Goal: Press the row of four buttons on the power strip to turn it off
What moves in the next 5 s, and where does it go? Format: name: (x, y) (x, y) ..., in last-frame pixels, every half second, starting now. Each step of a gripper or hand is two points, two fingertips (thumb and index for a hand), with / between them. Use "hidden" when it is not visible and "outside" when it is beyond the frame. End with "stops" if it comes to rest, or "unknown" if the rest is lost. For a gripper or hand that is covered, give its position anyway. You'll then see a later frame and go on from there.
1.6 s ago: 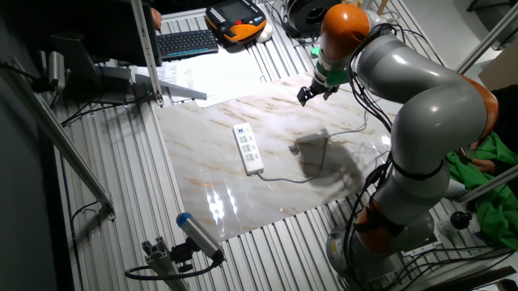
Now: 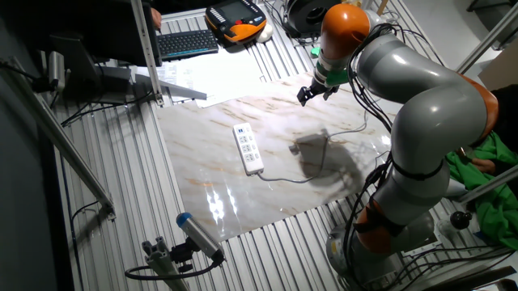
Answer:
gripper: (302, 104)/(323, 99) (302, 104)/(323, 99) (302, 104)/(323, 99) (302, 104)/(323, 99) (302, 104)/(323, 99) (305, 105)/(320, 100) (309, 106)/(316, 102) (312, 104)/(312, 104) (312, 104)/(312, 104) (312, 104)/(312, 104) (306, 117)/(306, 117)

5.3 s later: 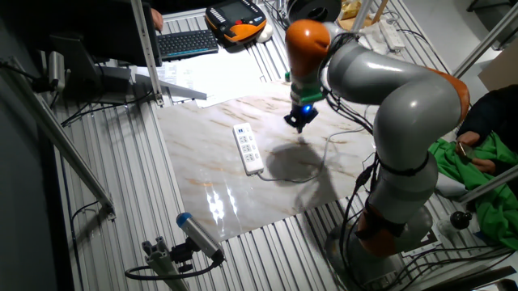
gripper: (299, 130)/(299, 130) (285, 133)/(285, 133) (277, 141)/(277, 141) (276, 143)/(276, 143) (276, 143)/(276, 143) (269, 147)/(269, 147) (260, 152)/(260, 152) (257, 155)/(257, 155) stops

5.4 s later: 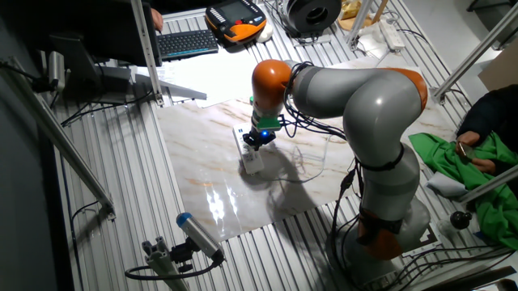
gripper: (256, 149)/(256, 149) (255, 147)/(255, 147) (255, 147)/(255, 147) (253, 146)/(253, 146) (254, 144)/(254, 144) (253, 144)/(253, 144) (253, 146)/(253, 146) (252, 146)/(252, 146) (250, 140)/(250, 140) stops

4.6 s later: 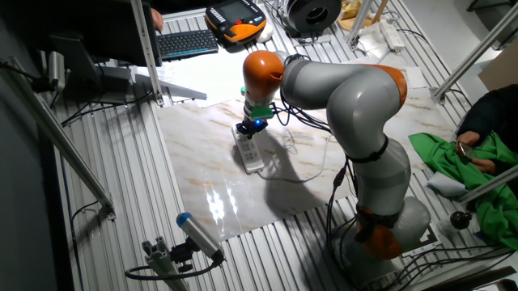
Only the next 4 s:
hand on the left: (155, 30)/(160, 32) (155, 30)/(160, 32) (155, 30)/(160, 32) (155, 30)/(160, 32) (155, 30)/(160, 32) (155, 30)/(160, 32) outside outside (199, 27)/(201, 36)
upper right hand: (461, 144)/(457, 150) (461, 144)/(457, 150) (461, 144)/(457, 150) (461, 144)/(457, 150) (461, 144)/(457, 150) (466, 146)/(457, 150) (472, 149)/(457, 150) stops
gripper: (249, 137)/(249, 137) (249, 135)/(249, 135) (247, 130)/(247, 130) (246, 128)/(246, 128) (246, 128)/(246, 128) (254, 127)/(254, 127) (255, 131)/(255, 131) stops

